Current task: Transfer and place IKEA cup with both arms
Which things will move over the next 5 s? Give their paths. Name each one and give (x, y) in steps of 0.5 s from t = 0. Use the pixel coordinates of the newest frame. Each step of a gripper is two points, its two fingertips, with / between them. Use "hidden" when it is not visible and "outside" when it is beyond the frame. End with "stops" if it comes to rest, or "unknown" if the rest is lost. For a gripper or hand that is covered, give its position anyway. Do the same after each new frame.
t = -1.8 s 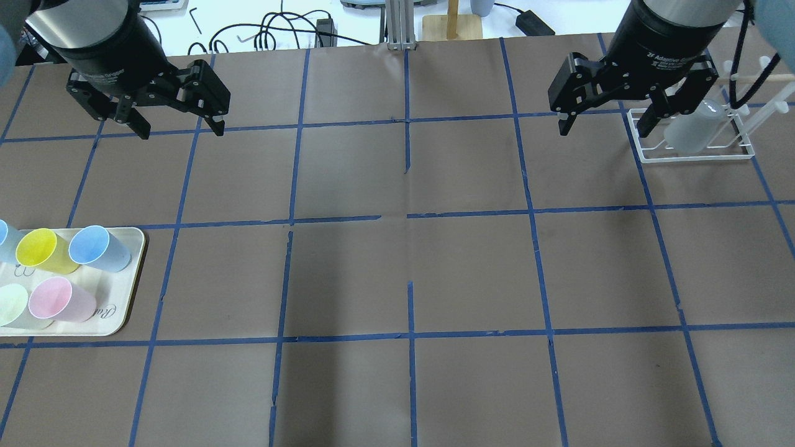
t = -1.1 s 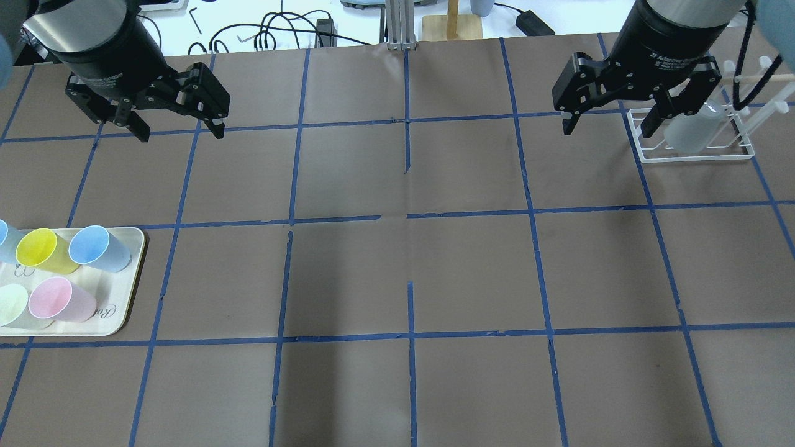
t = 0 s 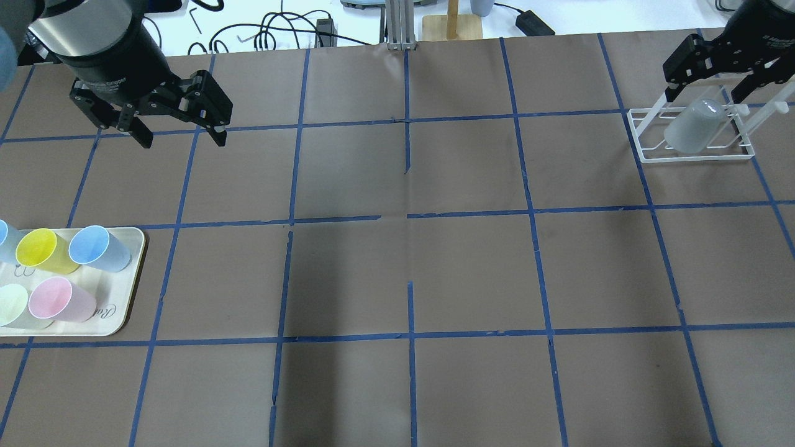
pale grey plastic cup: (696, 124) (696, 124) (696, 124) (696, 124) (696, 124) (696, 124) (696, 124) (696, 124) (696, 124) (705, 115) (723, 102)
robot's left gripper: (161, 147)/(227, 144) (149, 145)/(215, 143) (159, 149)/(224, 146) (174, 152)/(236, 147) (187, 152)/(249, 148) (190, 148)/(253, 145) (188, 150)/(252, 148) (189, 151)/(252, 148) (188, 149)/(252, 147) stops
robot's right gripper: (671, 96)/(734, 97) (695, 101)/(750, 97) (695, 112)/(747, 104) (689, 115)/(738, 107) (685, 116)/(733, 108) (681, 118)/(728, 110) (680, 116)/(727, 109) (681, 116)/(724, 109) (686, 115)/(719, 110) (695, 106)/(729, 100) (717, 86)/(754, 80)

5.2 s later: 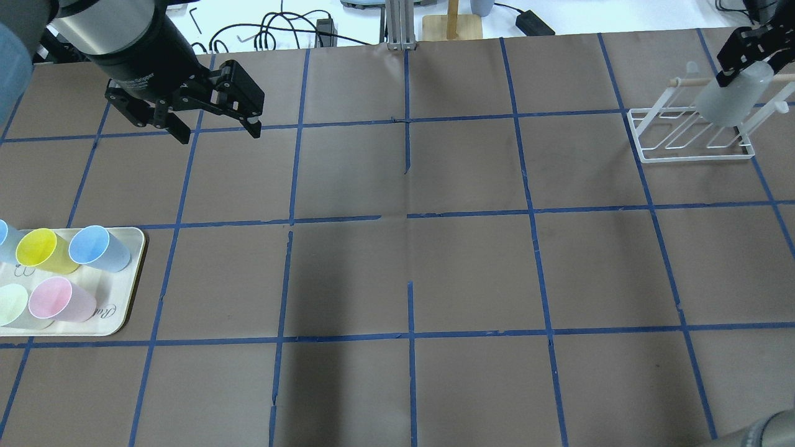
pale grey plastic cup: (733, 94) (627, 87) (509, 40) (471, 26) (435, 14) (420, 18) (405, 22) (397, 25) stops
robot's left gripper: (198, 143)/(261, 137) (238, 135)/(296, 116) (318, 113)/(357, 65) (364, 85)/(383, 19) (354, 60)/outside (340, 34)/outside (364, 39)/outside (377, 38)/outside (381, 24)/outside (385, 17)/outside (389, 2)/outside
robot's right gripper: (723, 80)/(762, 73) (624, 73)/(652, 80) (512, 9)/(526, 41) outside/(460, 11) outside/(454, 24) outside/(436, 32) outside/(421, 37) outside/(415, 38) stops

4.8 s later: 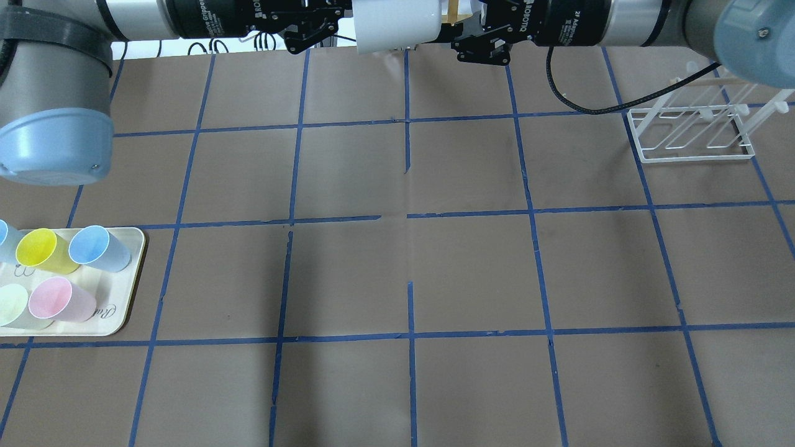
pale grey plastic cup: (397, 20) (395, 27) (392, 30) (351, 66) (247, 115) (114, 170) (7, 225) hidden hidden hidden hidden
robot's left gripper: (389, 6)/outside outside (383, 12)/(384, 9) (340, 69)/(341, 67) (262, 137)/(264, 136) (148, 179)/(150, 179) (20, 220)/(22, 220) outside outside outside outside
robot's right gripper: outside/(415, 33) outside/(421, 42) outside/(452, 45) (520, 24)/(530, 80) (564, 91)/(602, 133) (589, 135)/(652, 157) (577, 160)/(646, 170) (573, 187)/(643, 193) (576, 185)/(647, 189) (575, 174)/(646, 179) (573, 173)/(643, 177)

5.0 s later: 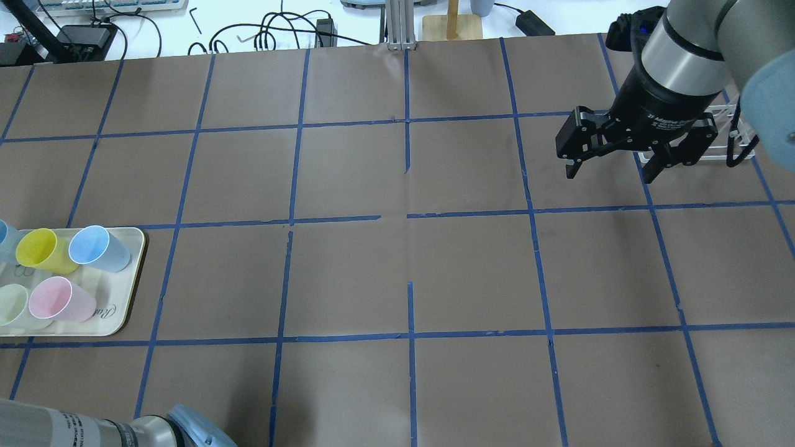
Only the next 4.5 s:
robot's left gripper: outside outside outside outside outside (1, 174)/(45, 178) (110, 142)/(170, 145) (192, 159)/(258, 159) (189, 158)/(257, 151) (186, 154)/(253, 149)

